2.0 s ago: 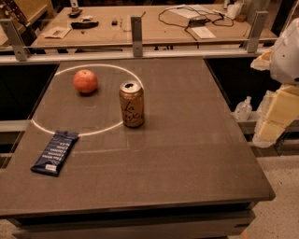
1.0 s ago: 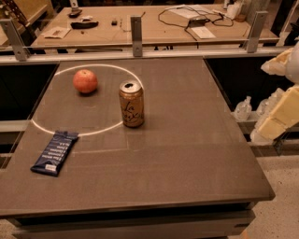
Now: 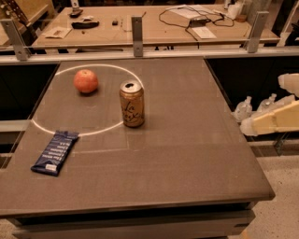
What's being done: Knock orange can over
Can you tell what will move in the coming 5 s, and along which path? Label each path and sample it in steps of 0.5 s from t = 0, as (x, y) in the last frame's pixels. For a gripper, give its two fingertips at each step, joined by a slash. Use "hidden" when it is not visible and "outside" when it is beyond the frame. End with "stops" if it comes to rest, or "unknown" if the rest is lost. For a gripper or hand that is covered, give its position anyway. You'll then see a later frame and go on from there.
robot gripper: (243, 128)/(280, 81) (232, 130)/(265, 83) (221, 132)/(249, 86) (213, 134)/(238, 88) (211, 135)/(234, 87) (202, 130)/(220, 82) (192, 125)/(207, 78) (175, 126)/(185, 78) (154, 127)/(163, 79) (140, 125)/(151, 80) (130, 126)/(144, 82)

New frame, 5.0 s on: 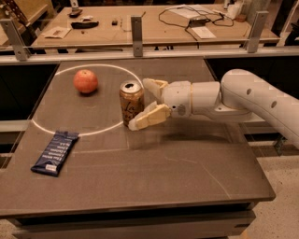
orange LaCroix can: (132, 104) (132, 104) (132, 105) (134, 103) (141, 96) (146, 88) (152, 84) (156, 89) (158, 96) (161, 104) (164, 109)
robot gripper: (130, 126)/(144, 82) (121, 124)/(135, 84) (117, 116)/(128, 89) (119, 108)/(128, 89) (127, 101)/(135, 81) (132, 100)/(137, 76) (138, 100)/(140, 73) (145, 106)/(142, 79) (151, 114)/(144, 88) (157, 121)/(146, 97) (164, 125)/(149, 105)

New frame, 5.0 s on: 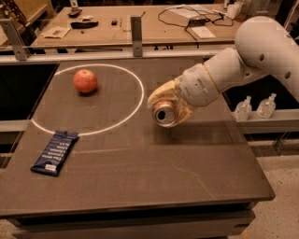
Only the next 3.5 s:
orange LaCroix can: (164, 109) (166, 113) (167, 117) (168, 120) (169, 121) (165, 121) (155, 122) (167, 123)
robot gripper: (164, 125)/(149, 105) (165, 129)/(150, 111) (167, 133)/(150, 116) (169, 136)/(152, 121) (169, 136)/(151, 122) (177, 137)/(145, 116) (190, 136)/(135, 103) (192, 136)/(136, 101)

